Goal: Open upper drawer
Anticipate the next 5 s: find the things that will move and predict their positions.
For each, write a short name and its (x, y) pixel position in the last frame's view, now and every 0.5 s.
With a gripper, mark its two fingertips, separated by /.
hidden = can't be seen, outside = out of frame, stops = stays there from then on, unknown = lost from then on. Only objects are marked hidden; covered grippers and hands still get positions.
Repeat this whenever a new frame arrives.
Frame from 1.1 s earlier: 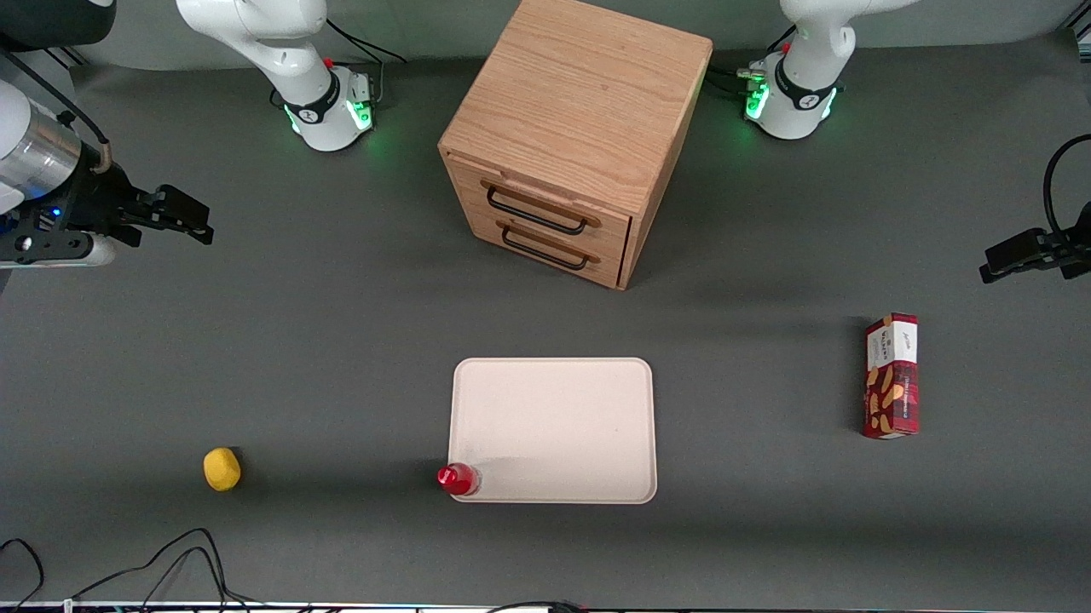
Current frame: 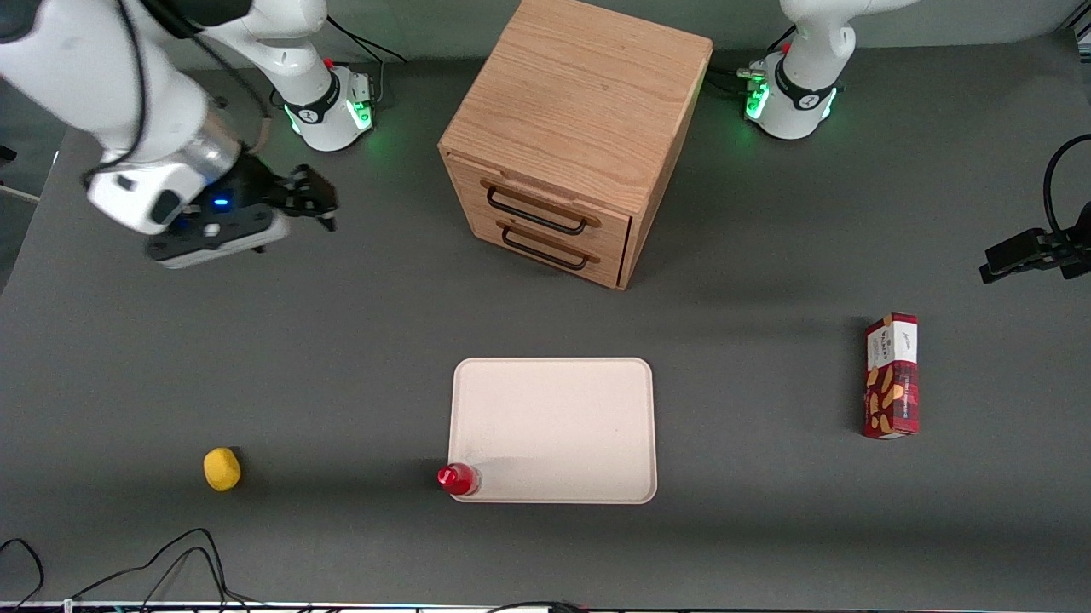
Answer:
wooden upper drawer with black handle: (566, 140) (566, 140) (566, 140) (566, 140) (566, 140) (566, 140) (566, 140) (565, 143) (559, 155) (551, 175) (544, 192)
gripper: (262, 245)/(328, 226) (430, 214)/(484, 175) (479, 242)/(513, 188) (490, 238)/(517, 182) (506, 249)/(529, 197) (510, 252)/(531, 202) (514, 257)/(534, 208) (516, 267)/(536, 218) (507, 283)/(526, 234) (491, 305)/(511, 256) (482, 322)/(504, 272)

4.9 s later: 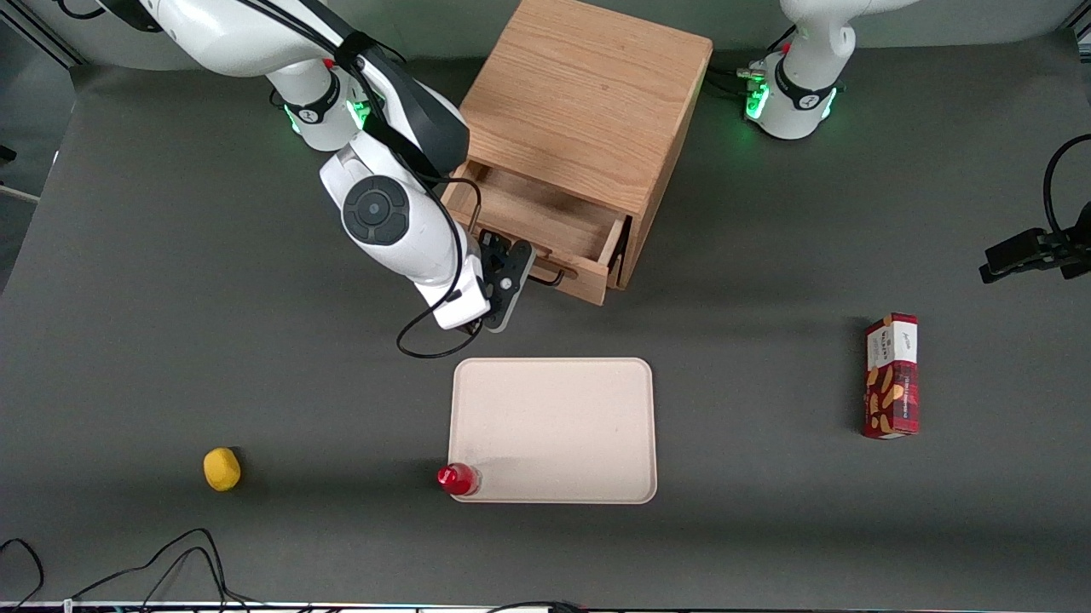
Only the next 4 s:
wooden upper drawer with black handle: (545, 187) (535, 212) (526, 234) (516, 254) (512, 263) stops
gripper: (485, 318)/(506, 269) (465, 346)/(488, 295) (450, 368)/(477, 318) (443, 388)/(471, 338) (435, 401)/(465, 351) (436, 401)/(466, 351) (380, 420)/(424, 366) (215, 367)/(284, 325) (163, 257)/(229, 244)

